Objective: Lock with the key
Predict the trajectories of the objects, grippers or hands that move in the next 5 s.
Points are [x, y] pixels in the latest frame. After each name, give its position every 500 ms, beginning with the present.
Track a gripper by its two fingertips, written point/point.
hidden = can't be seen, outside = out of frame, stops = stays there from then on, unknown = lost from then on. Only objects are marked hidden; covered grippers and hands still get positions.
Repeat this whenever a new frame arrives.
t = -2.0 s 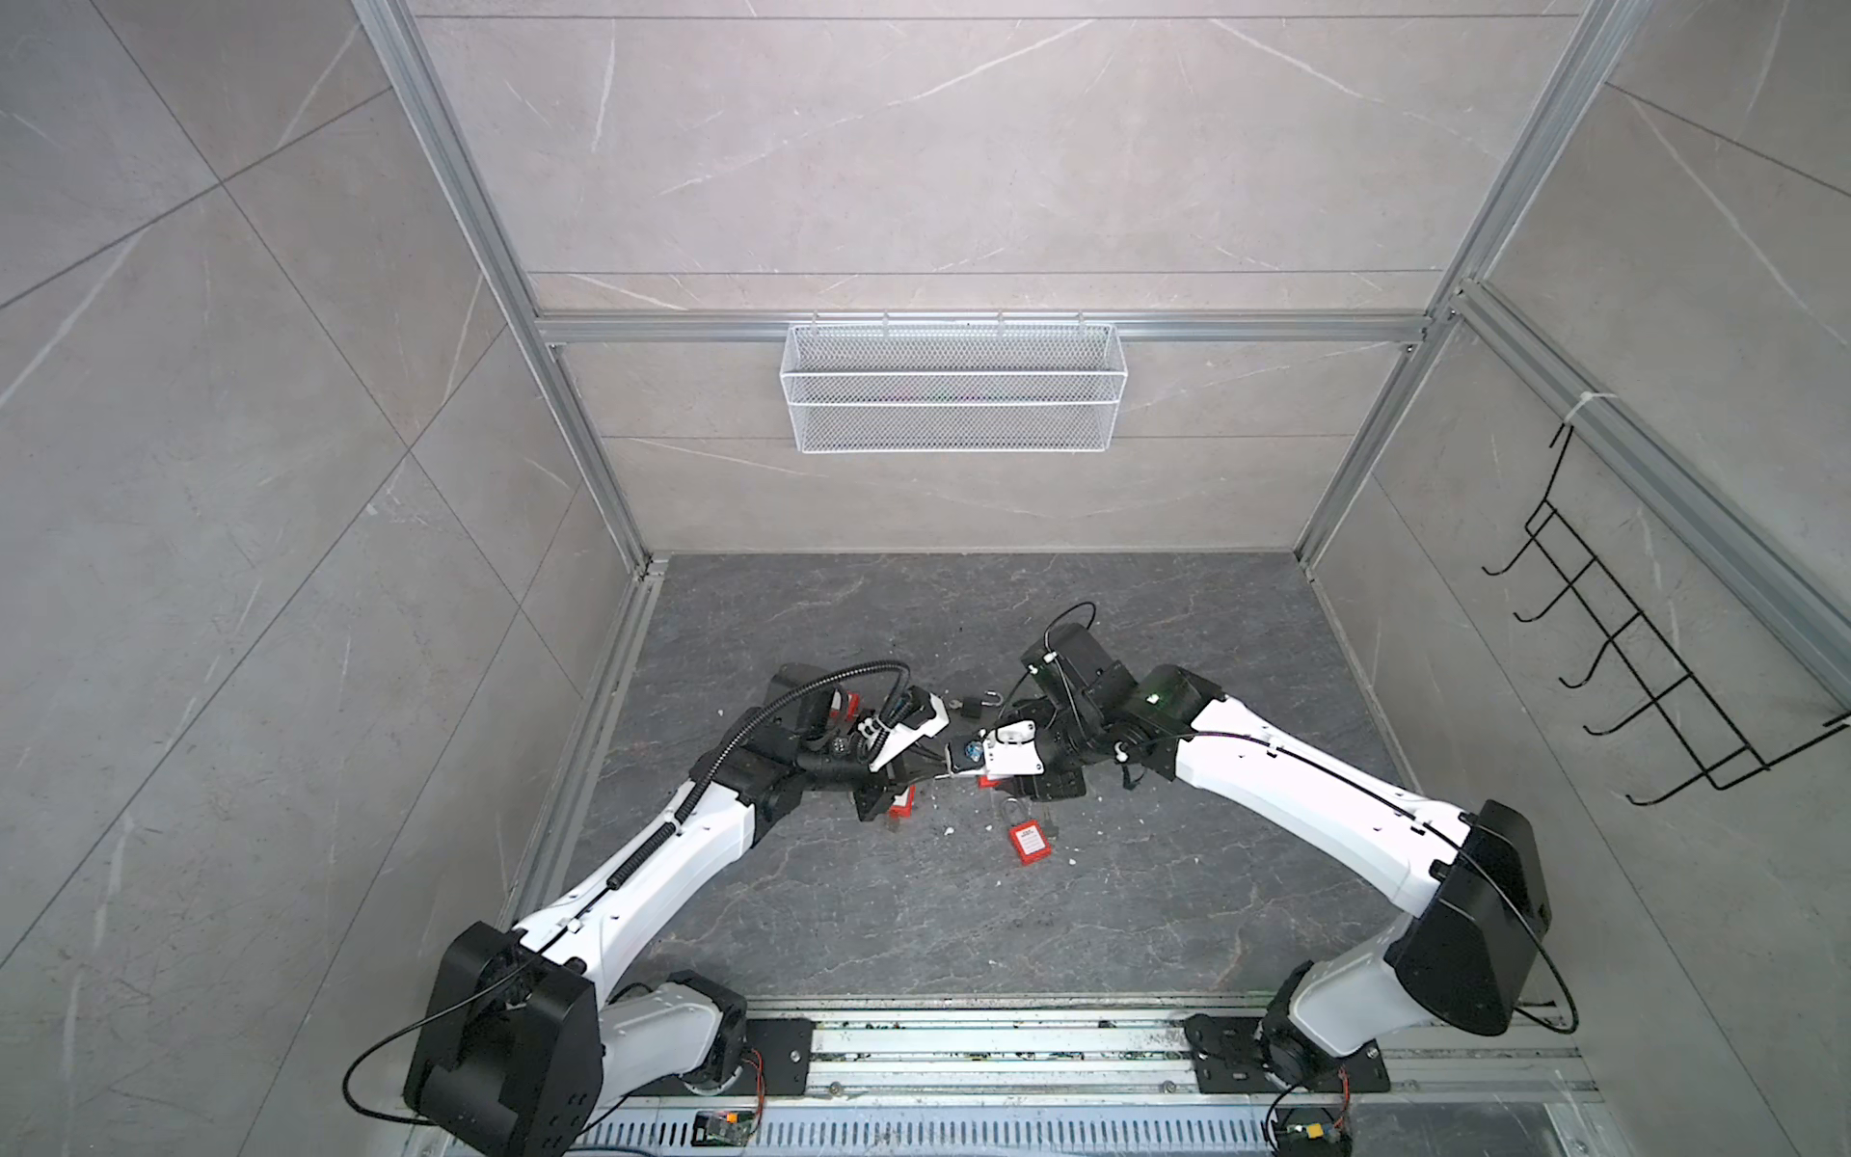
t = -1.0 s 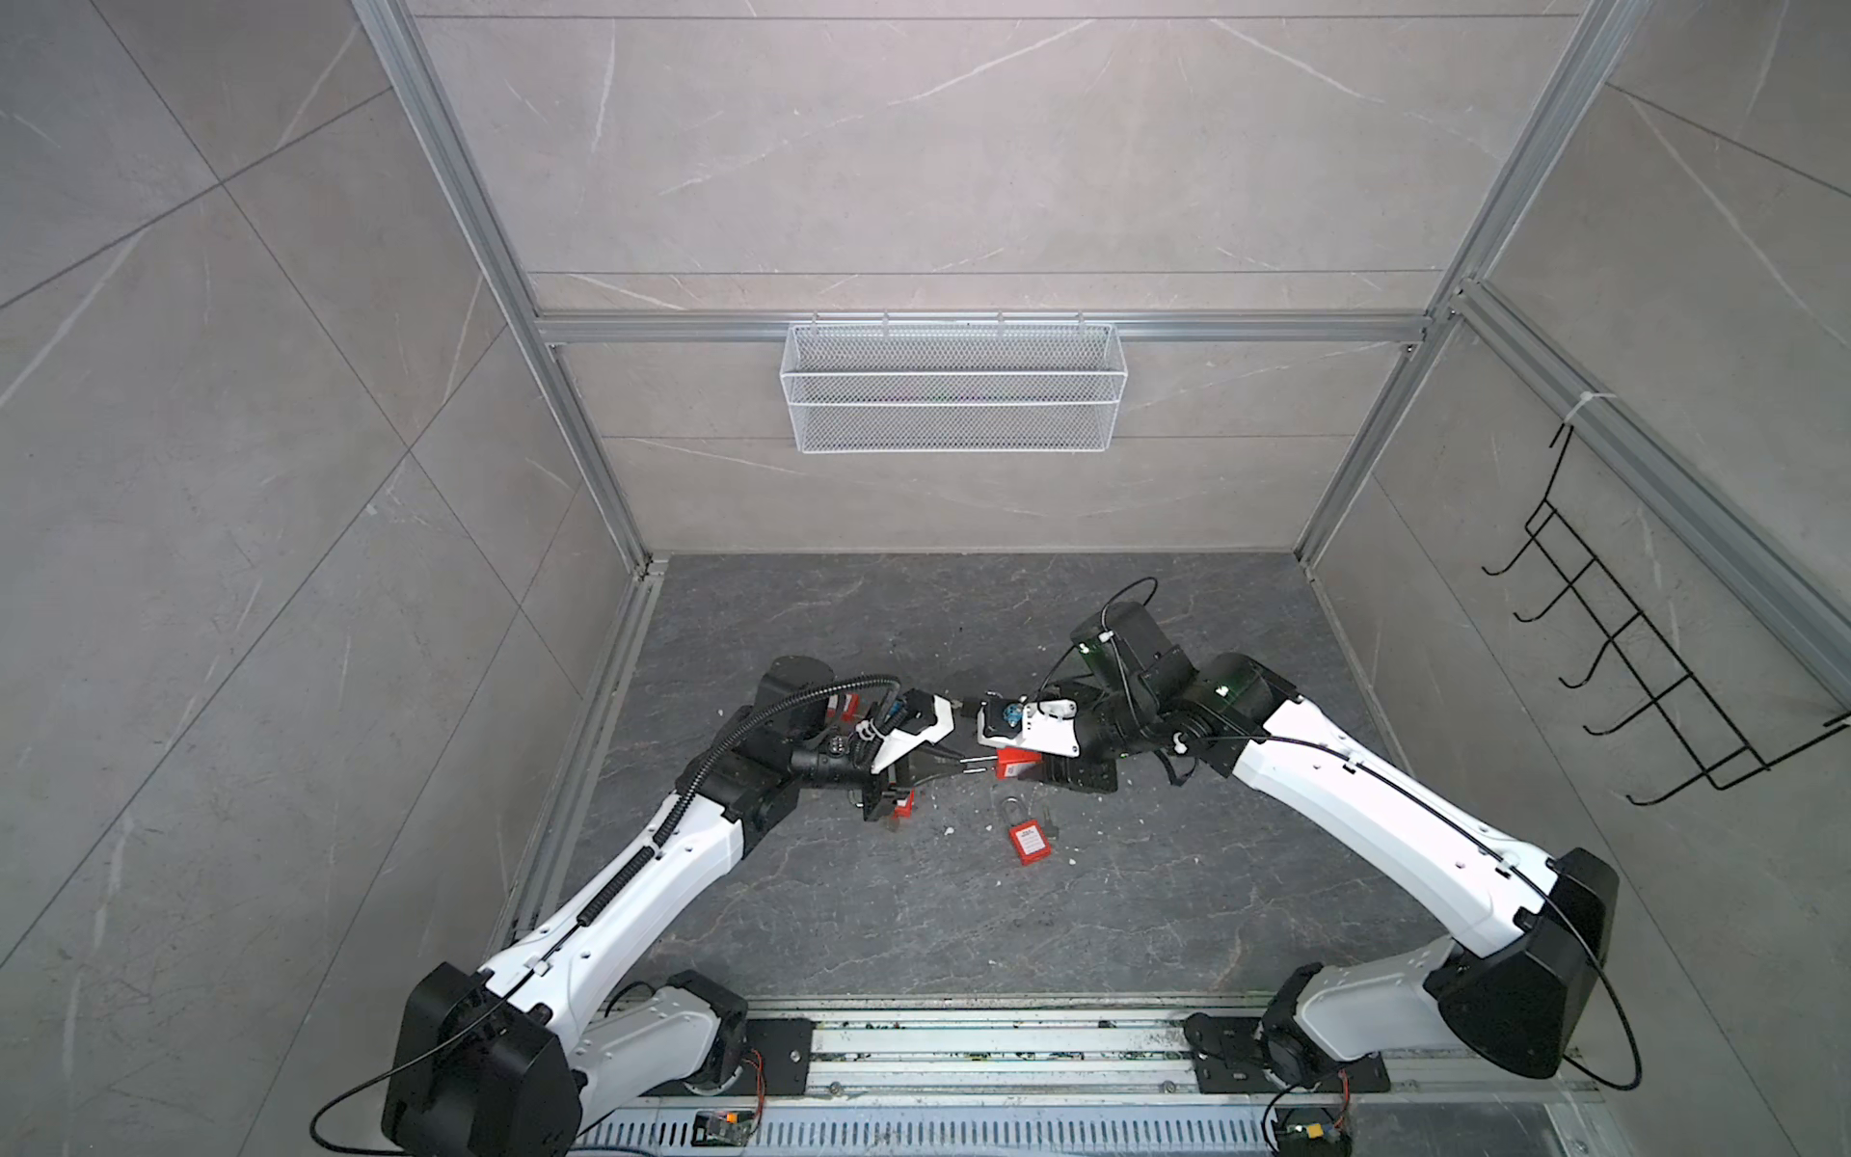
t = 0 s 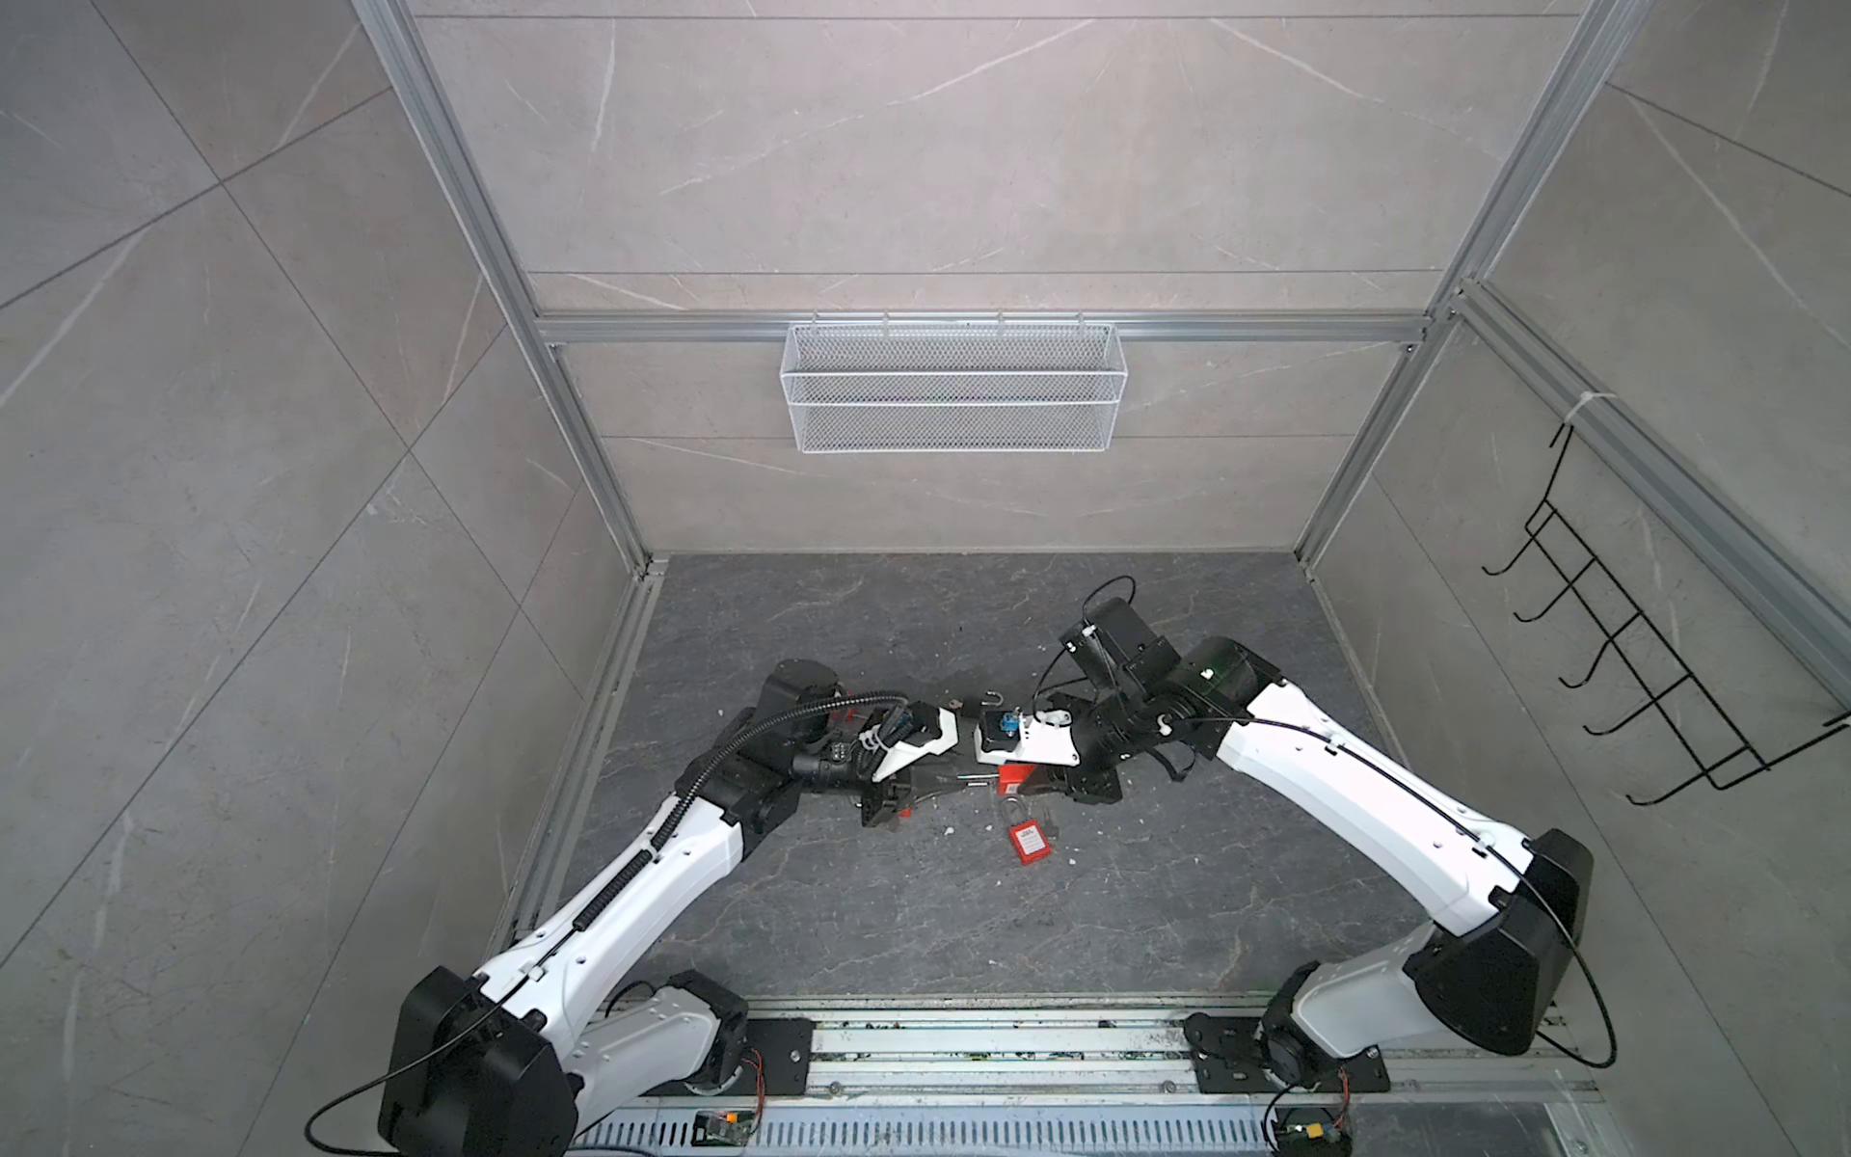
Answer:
robot's right gripper: [1023, 791]/[1021, 773] [1022, 791]/[1019, 773] [1022, 791]/[1020, 773] [1015, 787]/[1012, 767] [1005, 770]/[1002, 748] [1005, 768]/[1004, 743] [1033, 740]/[1053, 664] [1067, 761]/[1081, 696] [1064, 786]/[1066, 751] [1066, 788]/[1066, 771] [1068, 798]/[1064, 751]

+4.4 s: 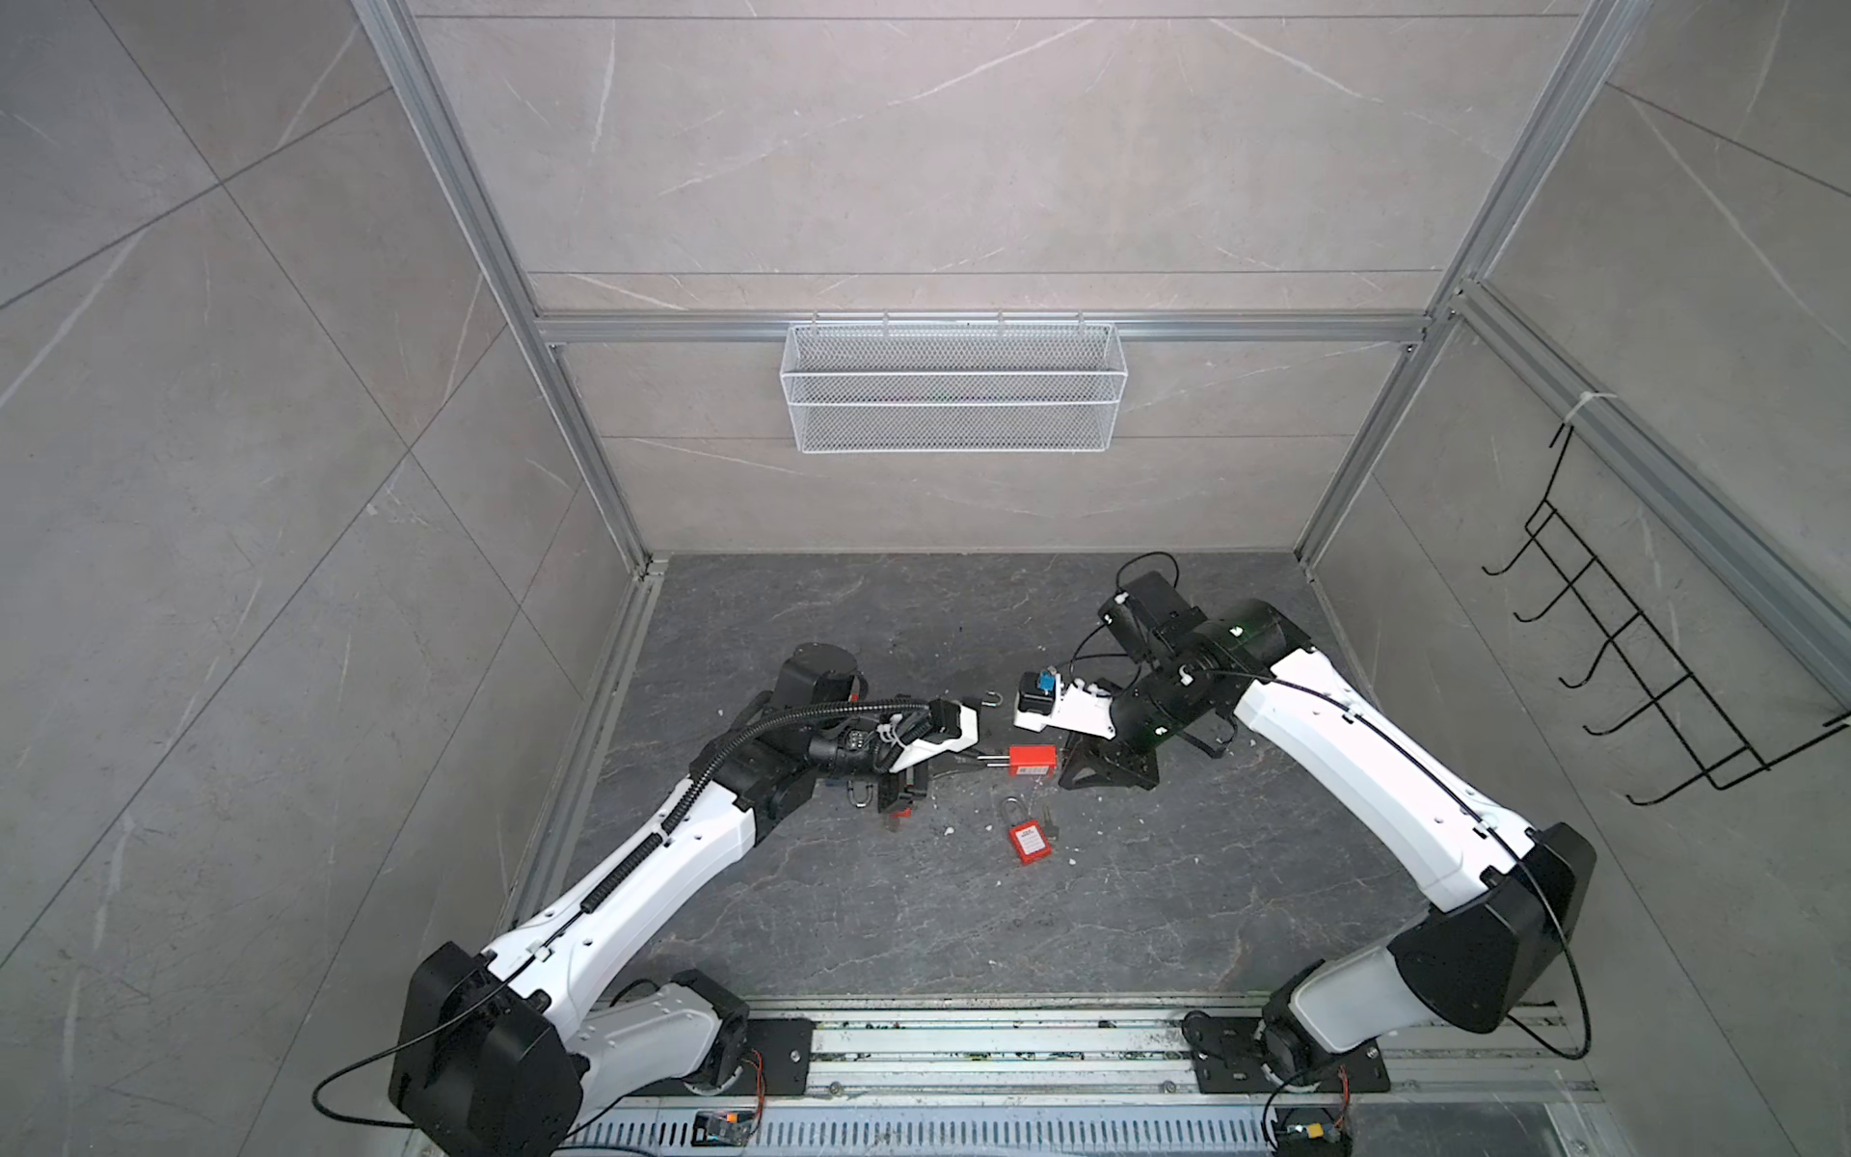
red padlock: [1027, 761] [1029, 767] [1027, 769] [1027, 769] [1030, 769] [1032, 772] [1020, 777] [1008, 781] [993, 805] [974, 859] [967, 867]
robot's left gripper: [983, 761]/[984, 764] [987, 767]/[987, 770] [983, 770]/[983, 773] [982, 769]/[982, 772] [983, 770]/[984, 773] [990, 775]/[990, 777] [987, 783]/[987, 786] [967, 778]/[967, 781] [941, 803]/[941, 805] [939, 851]/[939, 853] [949, 839]/[949, 841]
robot's right gripper: [1065, 786]/[1064, 768] [1068, 794]/[1065, 753] [1062, 790]/[1060, 753] [1067, 793]/[1065, 761] [1067, 776]/[1067, 773] [1071, 782]/[1071, 772] [1070, 784]/[1070, 781] [1101, 786]/[1100, 783] [1099, 774]/[1100, 771] [1112, 792]/[1114, 791] [1109, 809]/[1111, 808]

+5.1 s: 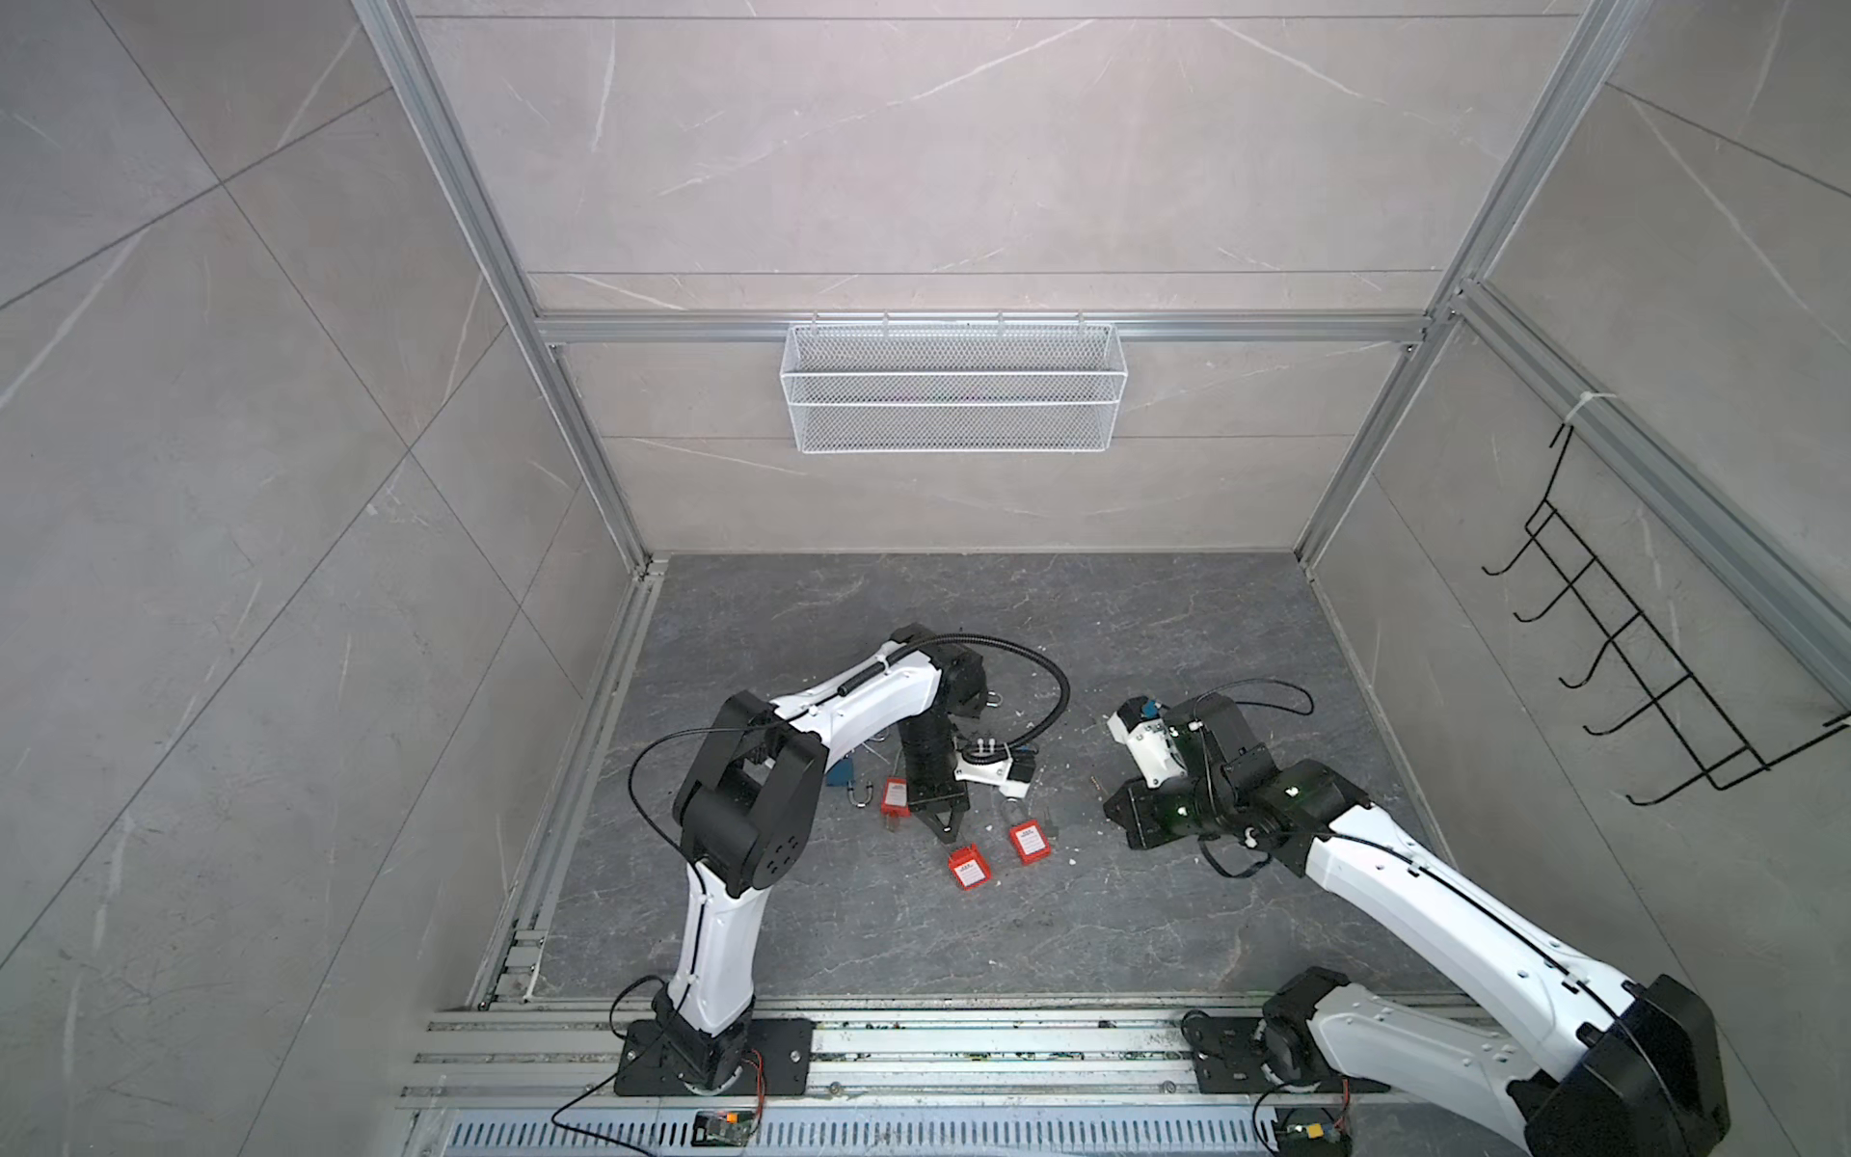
robot's left gripper: [948, 840]/[948, 842] [953, 816]/[954, 829] [936, 751]/[948, 781] [871, 734]/[905, 759] [861, 741]/[898, 763] [837, 756]/[881, 770] [850, 779]/[894, 780] [872, 781]/[913, 778] [889, 796]/[930, 792] [923, 794]/[963, 784] [878, 739]/[916, 724]
robot's right gripper: [1107, 810]/[1109, 809] [1096, 815]/[1098, 814] [1053, 841]/[1055, 841] [1000, 837]/[1002, 837] [991, 858]/[1000, 858] [972, 811]/[1042, 806] [1017, 753]/[1092, 766] [1012, 745]/[1087, 754] [1017, 739]/[1093, 740] [986, 754]/[1056, 733] [970, 763]/[1026, 734]

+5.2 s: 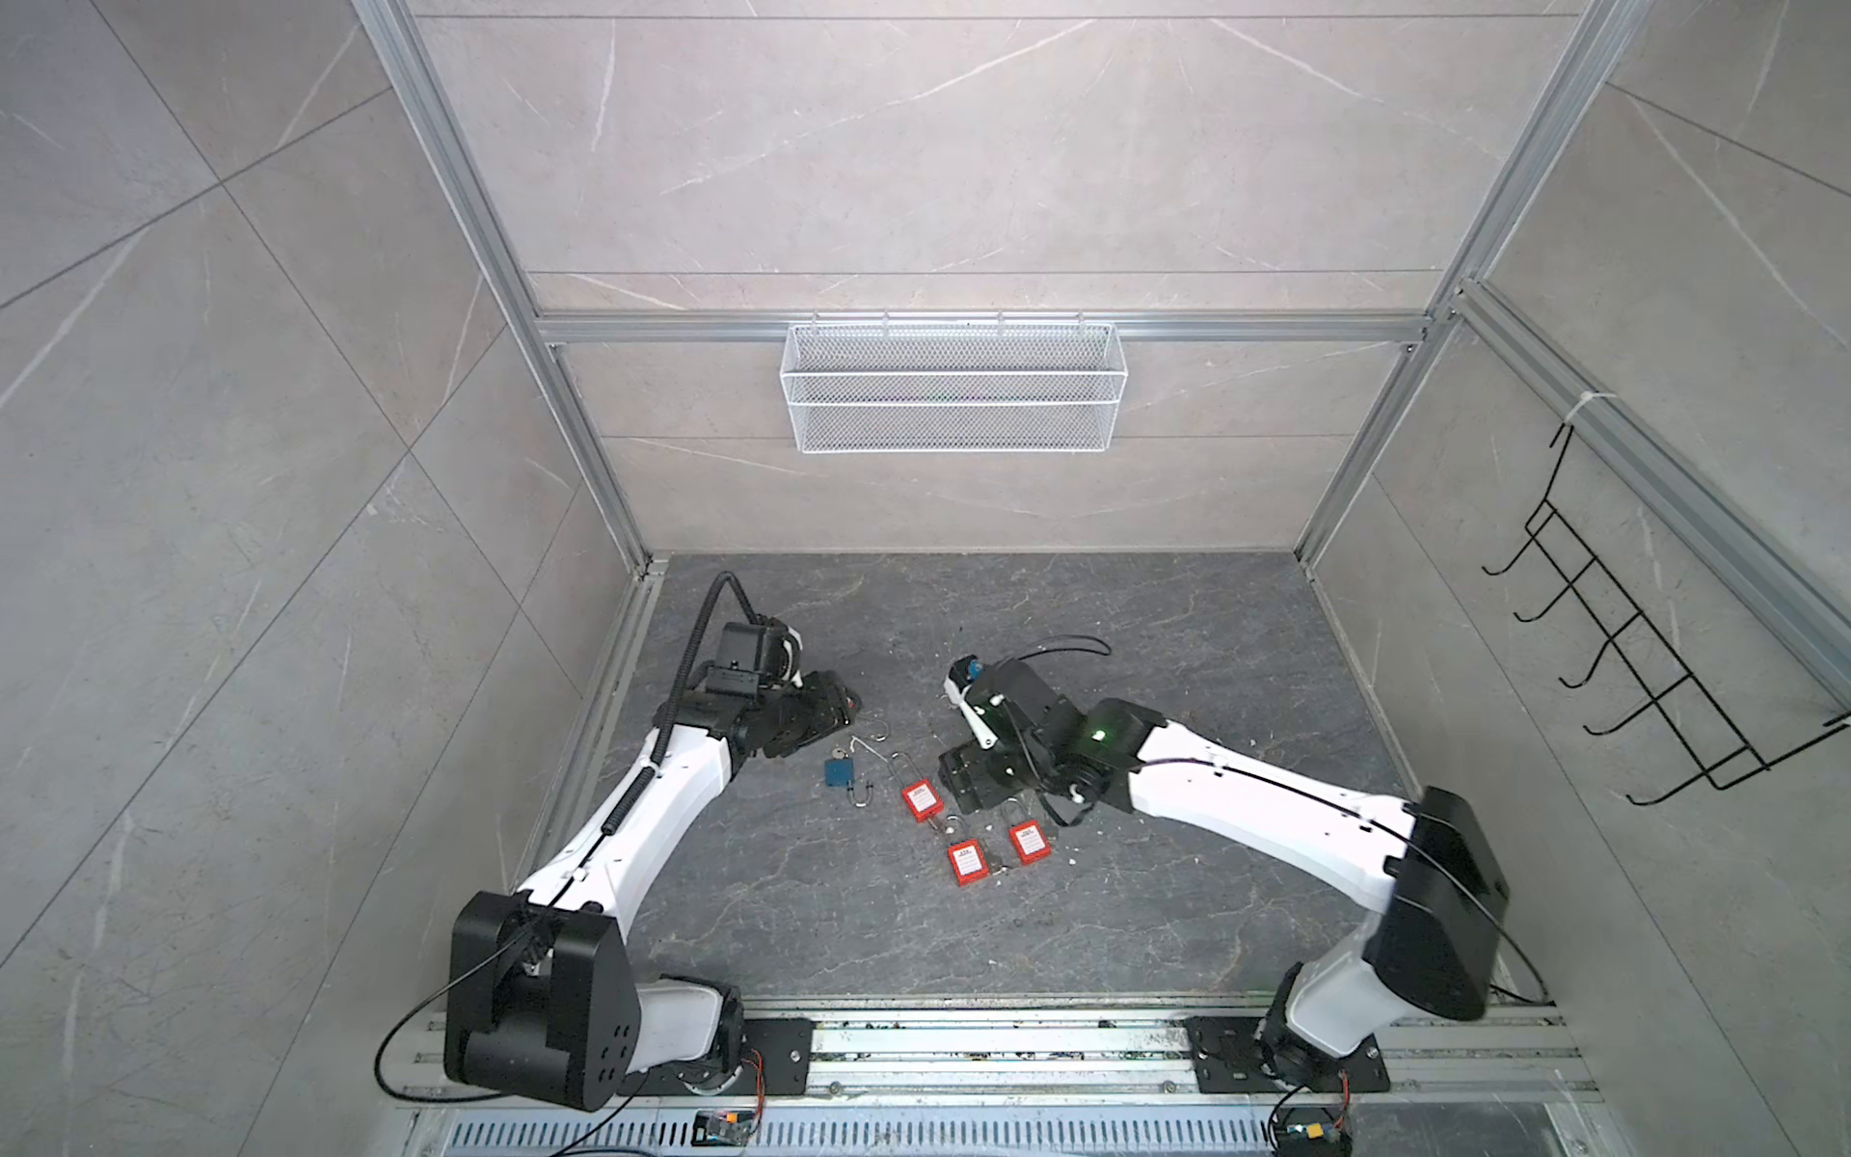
red padlock: [923, 801] [923, 801] [924, 801] [927, 801] [934, 799] [973, 782] [991, 773] [994, 771] stops
robot's left gripper: [824, 722]/[861, 703] [800, 717]/[841, 708] [801, 735]/[841, 729] [801, 735]/[841, 729] [798, 728]/[839, 724] [853, 708]/[882, 729] [930, 744]/[946, 779] [940, 733]/[956, 761] [954, 740]/[965, 758] [967, 751]/[968, 752] [975, 763]/[976, 765]
robot's right gripper: [944, 776]/[995, 748] [914, 817]/[962, 795] [901, 814]/[944, 795] [911, 815]/[940, 800] [916, 813]/[939, 797] [979, 786]/[992, 759] [1010, 788]/[1016, 754] [1012, 782]/[1018, 748] [1013, 781]/[1018, 747] [1014, 782]/[1018, 748] [1019, 808]/[1028, 723]

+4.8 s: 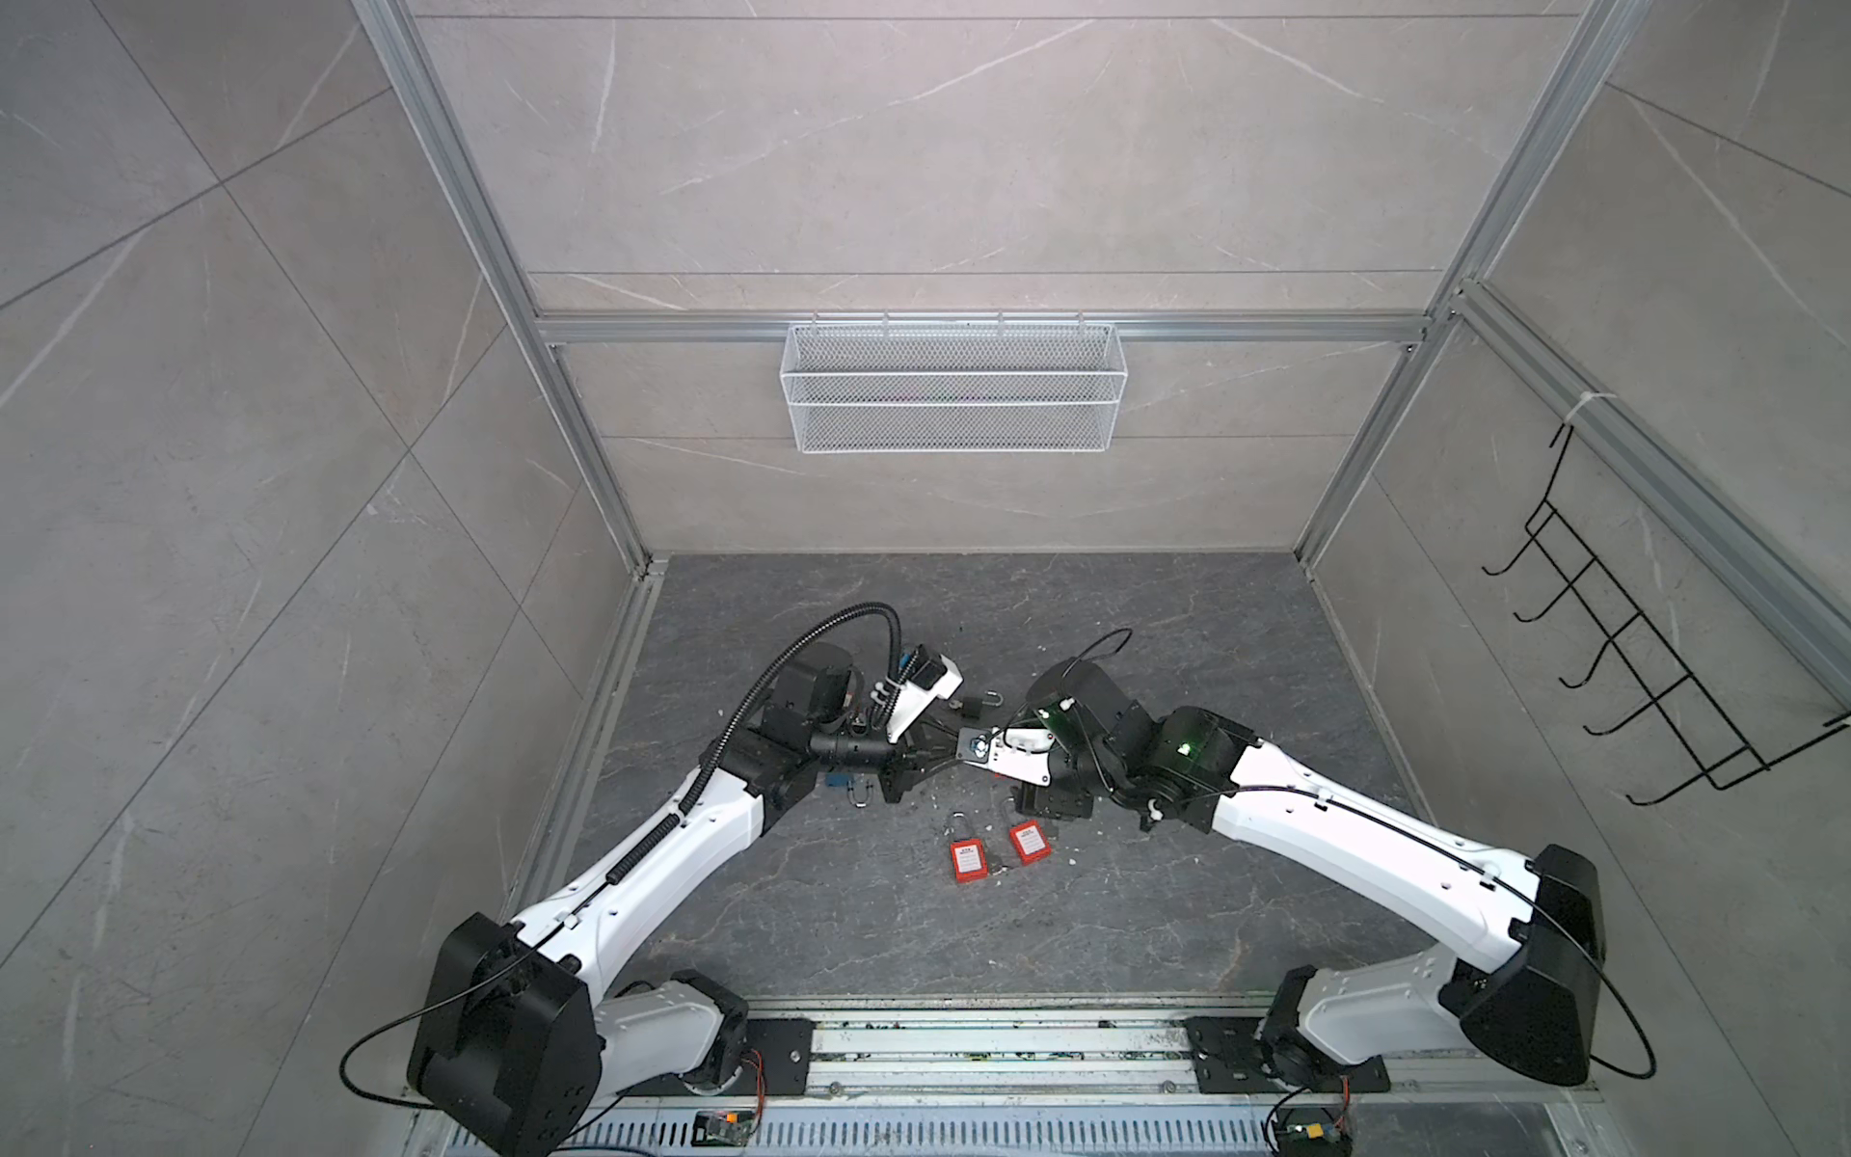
red padlock: [1001, 764] [1015, 781] [1021, 794] [1022, 800] [1025, 803] stops
robot's left gripper: [974, 749]/[975, 751] [979, 773]/[980, 775] [988, 783]/[989, 786] [990, 788]/[990, 791] [981, 771]/[983, 793] [981, 785]/[982, 804] [989, 800]/[989, 803] [998, 804]/[998, 807] stops
robot's right gripper: [1016, 787]/[1024, 727] [1044, 820]/[1050, 747] [1040, 824]/[1042, 783] [1042, 818]/[1042, 800] [1049, 827]/[1048, 810] [1050, 830]/[1050, 813] [1054, 826]/[1054, 809] [1063, 830]/[1062, 812] [1054, 833]/[1053, 816] [1055, 823]/[1054, 805] [1054, 817]/[1060, 759]

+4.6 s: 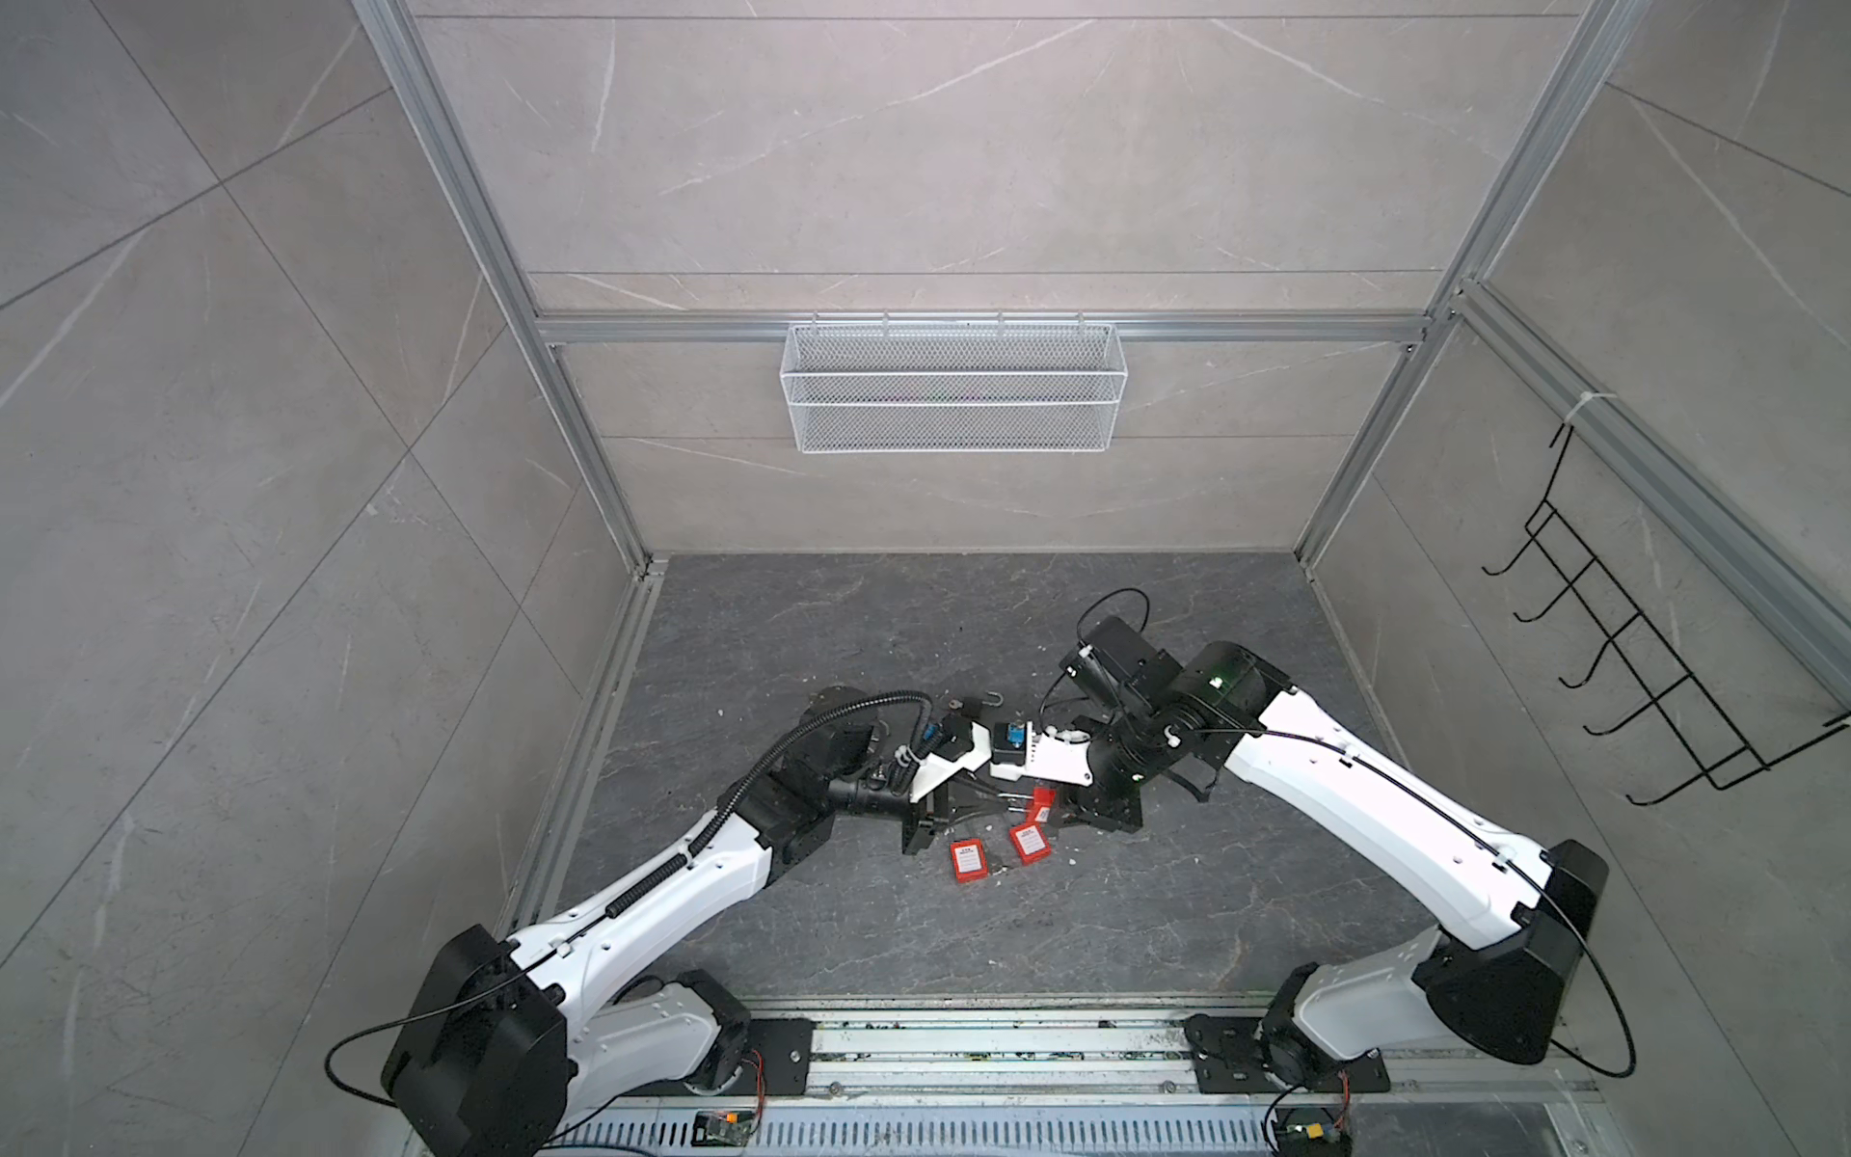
red padlock: [1035, 804] [1040, 805] [1045, 806] [1050, 807] [1053, 805] [1055, 807] [1053, 817] [1038, 818] [981, 824] [916, 863] [887, 877]
robot's left gripper: [1008, 803]/[1008, 806] [1008, 805]/[1008, 808] [1006, 808]/[1006, 811] [1008, 808]/[1008, 811] [1010, 804]/[1011, 806] [1010, 808]/[1010, 811] [1008, 809]/[1008, 812] [995, 812]/[995, 815] [947, 804]/[947, 807] [885, 853]/[885, 856] [871, 859]/[871, 862]
robot's right gripper: [1052, 823]/[1051, 801] [1067, 815]/[1074, 753] [1105, 828]/[1112, 788] [1086, 824]/[1092, 794] [1103, 820]/[1108, 789] [1092, 829]/[1093, 811] [1090, 833]/[1090, 830] [1094, 843]/[1094, 841] [1113, 839]/[1113, 837] [1087, 812]/[1088, 811] [1079, 817]/[1080, 816]

